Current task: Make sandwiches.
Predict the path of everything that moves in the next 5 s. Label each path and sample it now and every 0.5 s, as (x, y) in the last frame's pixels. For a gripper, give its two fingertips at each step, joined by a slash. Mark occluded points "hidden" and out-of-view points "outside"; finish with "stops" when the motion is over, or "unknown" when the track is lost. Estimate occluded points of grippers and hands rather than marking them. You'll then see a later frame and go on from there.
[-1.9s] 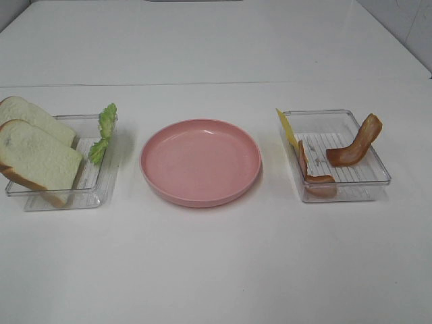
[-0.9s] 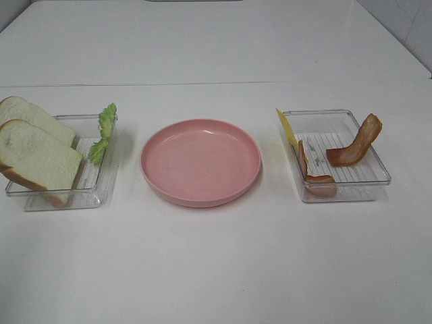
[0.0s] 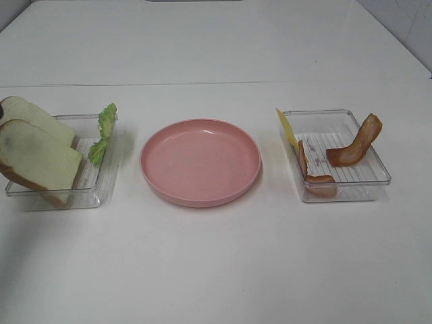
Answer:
white bread slice: (38, 161) (38, 161) (38, 161) (39, 162) (42, 162) (44, 160) (41, 149) (37, 95) (120, 87) (186, 108) (204, 126)
left gripper: outside (28, 161)/(3, 167) (47, 161)/(16, 169) (60, 157)/(29, 167) (52, 159)/(33, 163) (44, 158)/(32, 160) (40, 147)/(27, 149) (28, 94)/(15, 98) (117, 86)/(103, 90) (184, 107)/(170, 111) (203, 124)/(189, 128)

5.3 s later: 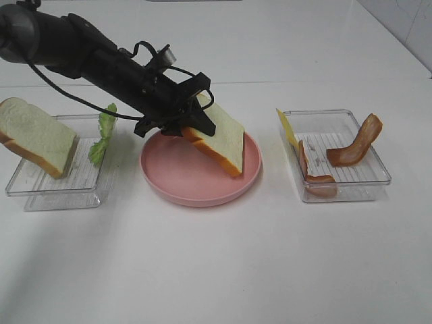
white bread slice: (213, 135) (214, 143) (210, 153) (205, 160) (203, 163) stops
green lettuce leaf: (103, 134) (103, 134) (103, 134) (103, 134) (103, 134) (103, 134) (103, 134) (103, 134) (103, 134) (134, 113) (165, 91)
left gripper: (213, 133)/(199, 137) (212, 141)/(198, 145) (211, 149)/(186, 157) (203, 142)/(158, 154) (156, 119)/(106, 117) (135, 114)/(87, 103) (129, 118)/(92, 107) (121, 124)/(99, 117) (113, 131)/(107, 128) (140, 107)/(134, 103) (167, 82)/(161, 79)

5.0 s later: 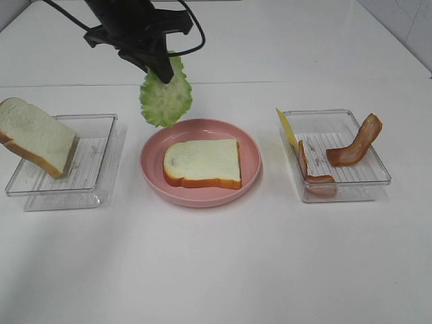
green lettuce leaf: (165, 91) (214, 131) (227, 150) (216, 151) (207, 152) (202, 156) stops
left gripper: (167, 82)/(161, 79) (219, 123)/(212, 120) (228, 140)/(221, 136) (213, 142)/(207, 137) (201, 142)/(190, 137) (201, 138)/(156, 124) (150, 94)/(94, 79) (60, 74)/(34, 61) (0, 70)/(0, 57) outside outside

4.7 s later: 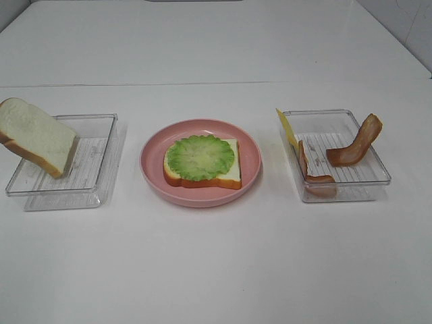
right gripper: outside outside outside outside outside (386, 107)/(424, 113) (370, 114)/(408, 121) (353, 121)/(391, 128) (355, 125)/(382, 130) (359, 131)/(378, 135) (366, 126)/(376, 128)

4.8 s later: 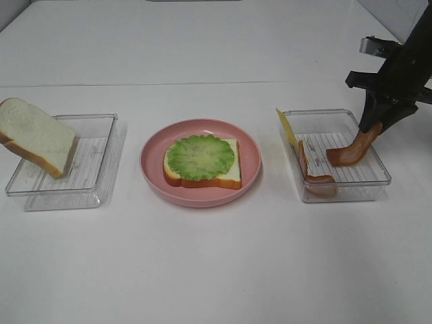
brown bacon strip: (358, 145) (361, 133) (312, 105) (250, 72) (188, 109) (157, 118) (170, 131) (191, 139) (203, 143) (210, 145) (214, 148)
right gripper: (362, 132)/(374, 134) (371, 117)/(378, 118) (321, 86)/(328, 87) (256, 51)/(263, 53) (191, 89)/(197, 90) (158, 99)/(163, 100) (178, 117)/(184, 118) (206, 129)/(211, 128) (218, 131)/(223, 130) (215, 132)/(235, 132) (213, 136)/(252, 136)

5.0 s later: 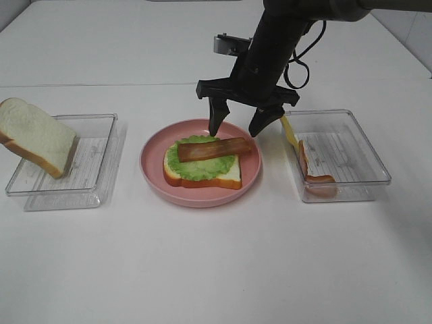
pinkish bacon strip: (313, 174) (313, 174) (313, 174) (313, 174) (313, 174) (313, 174) (308, 166) (297, 139) (255, 98) (167, 105) (154, 131)
right gripper: (213, 136)/(252, 136) (218, 110)/(267, 113) (250, 130)/(303, 131) (283, 152)/(337, 151) (278, 163)/(325, 163) (289, 164)/(315, 163) (295, 154)/(306, 154) (293, 123)/(298, 123) (257, 77)/(262, 78) (174, 82)/(179, 84) (154, 109)/(159, 112)

